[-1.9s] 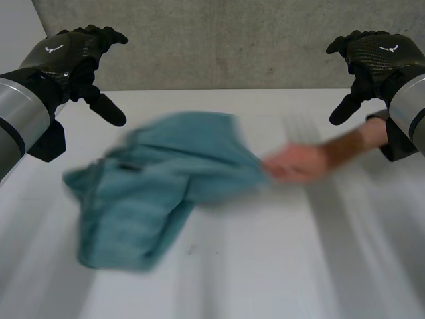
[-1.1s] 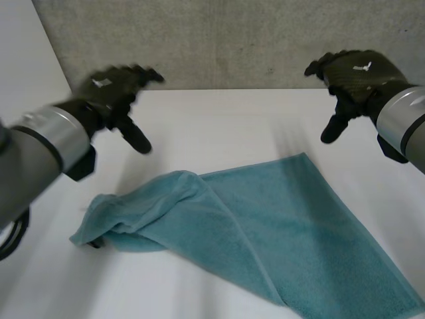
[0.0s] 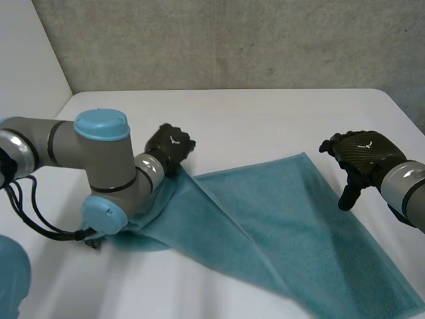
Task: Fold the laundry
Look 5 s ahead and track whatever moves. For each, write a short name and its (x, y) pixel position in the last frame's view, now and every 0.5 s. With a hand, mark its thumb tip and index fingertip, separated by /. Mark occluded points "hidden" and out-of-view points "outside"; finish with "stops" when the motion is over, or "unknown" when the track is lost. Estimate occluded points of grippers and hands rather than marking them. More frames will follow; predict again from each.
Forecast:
teal towel: (267, 231) (216, 203) (206, 202) (206, 27) (220, 131) (220, 155) (211, 143) (221, 175) (222, 174) (218, 162) (217, 155)
left robot hand: (173, 175)/(194, 144) (124, 110)/(135, 74) (88, 129)/(98, 95) outside (83, 138)/(86, 116) (79, 141)/(81, 119) (65, 140)/(66, 119) (76, 176)/(82, 157) (79, 182)/(85, 163) (78, 179)/(84, 159) (77, 177)/(82, 158)
right robot hand: (343, 208)/(320, 150) (294, 249)/(277, 185) (312, 223)/(305, 203) outside (325, 195)/(325, 166) (330, 212)/(330, 186) (368, 156)/(363, 140) (371, 190)/(358, 174) (364, 202)/(352, 186) (358, 203)/(349, 185) (357, 205)/(353, 188)

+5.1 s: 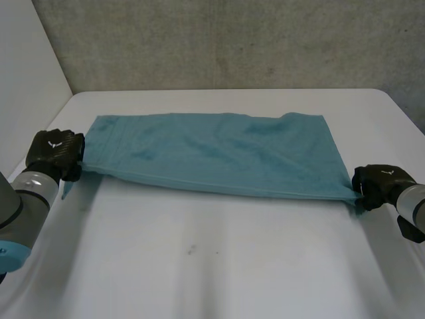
teal towel: (218, 156) (219, 184) (224, 187) (227, 178) (228, 175) (234, 177) (264, 183) (230, 183) (216, 183) (215, 183) (210, 183)
left robot hand: (76, 177)/(82, 158) (56, 202)/(69, 177) (78, 167)/(94, 134) (96, 157)/(111, 108) (106, 165)/(119, 107) (110, 182)/(118, 120) (107, 179)/(115, 115) (108, 178)/(119, 113) (156, 190)/(172, 131) (158, 200)/(170, 167) (140, 202)/(151, 172)
right robot hand: (359, 206)/(356, 189) (393, 217)/(381, 200) (374, 178)/(353, 151) (358, 157)/(345, 115) (360, 168)/(352, 133) (381, 188)/(376, 172) (404, 142)/(396, 114) (273, 163)/(251, 121) (281, 201)/(262, 149) (299, 228)/(281, 177) (294, 226)/(278, 175)

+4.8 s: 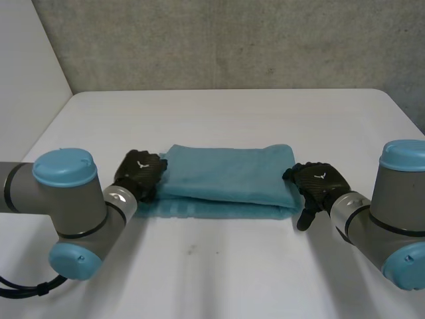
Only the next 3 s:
teal towel: (214, 183) (203, 183) (240, 189) (261, 194) (257, 197) (255, 198) (253, 198)
left robot hand: (152, 198)/(164, 169) (118, 210)/(129, 177) (121, 199)/(133, 154) (140, 187)/(153, 131) (183, 173)/(195, 106) (237, 175)/(253, 115) (231, 211)/(242, 159)
right robot hand: (301, 229)/(284, 177) (282, 221)/(269, 170) (326, 196)/(317, 165) (328, 186)/(318, 157) (268, 199)/(247, 146) (289, 183)/(279, 127) (283, 197)/(272, 150)

